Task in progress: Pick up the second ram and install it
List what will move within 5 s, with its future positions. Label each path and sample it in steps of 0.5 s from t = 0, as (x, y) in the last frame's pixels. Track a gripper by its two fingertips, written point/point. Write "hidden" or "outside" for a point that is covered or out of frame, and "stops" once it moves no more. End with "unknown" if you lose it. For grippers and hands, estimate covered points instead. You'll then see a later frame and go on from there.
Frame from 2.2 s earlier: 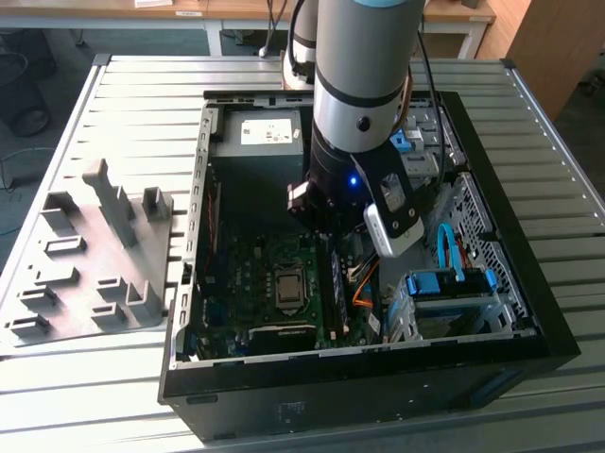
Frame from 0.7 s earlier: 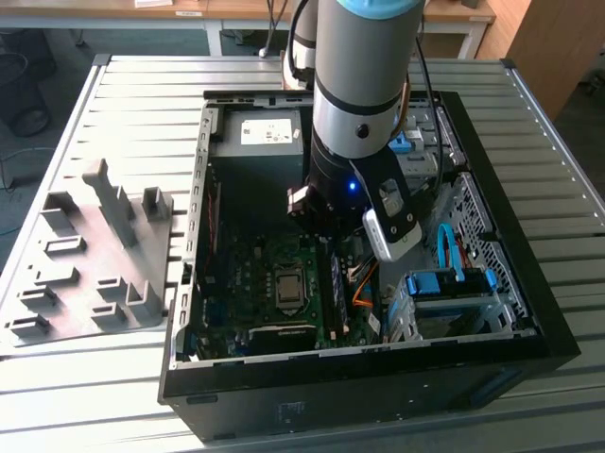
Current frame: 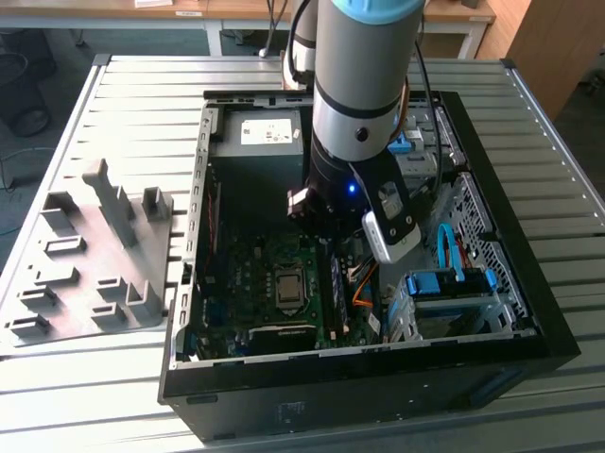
black robot gripper: (329, 257)/(336, 257) (328, 258)/(335, 258) (328, 261)/(335, 261) (328, 263)/(334, 263) (327, 266)/(334, 266) (327, 268)/(333, 268) (325, 272)/(332, 272) (326, 278)/(332, 278) (326, 284)/(333, 284) (325, 287)/(332, 287) (325, 291)/(331, 291)

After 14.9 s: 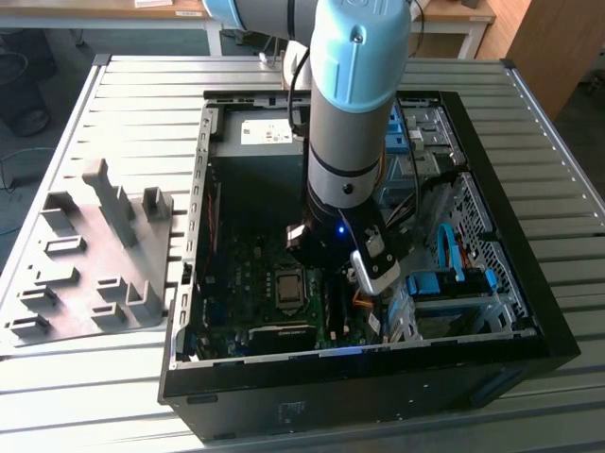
black robot gripper: (328, 287)/(335, 287) (330, 286)/(336, 286) (332, 286)/(338, 286) (333, 286)/(339, 286) (333, 288)/(339, 288) (333, 289)/(339, 289) (333, 290)/(339, 290) (333, 291)/(339, 291) (332, 290)/(339, 290) (331, 284)/(338, 284) (331, 273)/(337, 273)

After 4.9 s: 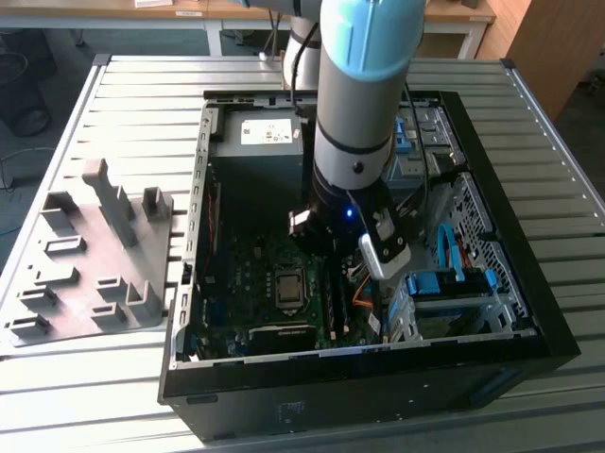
black robot gripper: (331, 276)/(337, 276) (331, 263)/(337, 263) (331, 259)/(337, 259) (331, 259)/(337, 259) (331, 259)/(337, 259) (331, 259)/(337, 259) (330, 256)/(337, 256) (329, 252)/(336, 252) (328, 248)/(335, 248) stops

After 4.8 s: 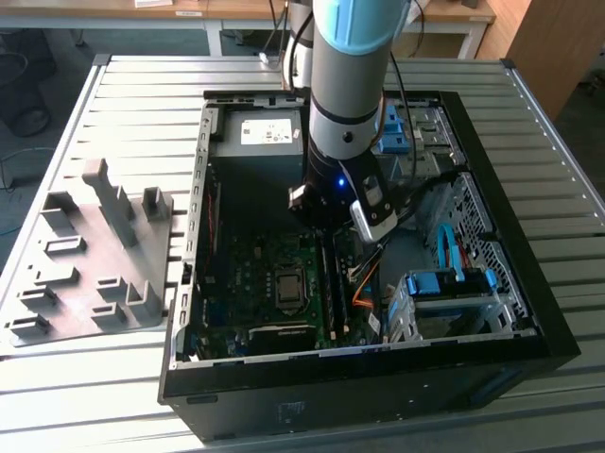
black robot gripper: (326, 245)/(333, 245) (326, 247)/(333, 247) (326, 248)/(333, 248) (326, 249)/(333, 249) (326, 249)/(333, 249) (326, 248)/(333, 248) (326, 246)/(333, 246) (328, 259)/(335, 259) (330, 273)/(336, 273) (331, 284)/(338, 284) (333, 291)/(339, 291)

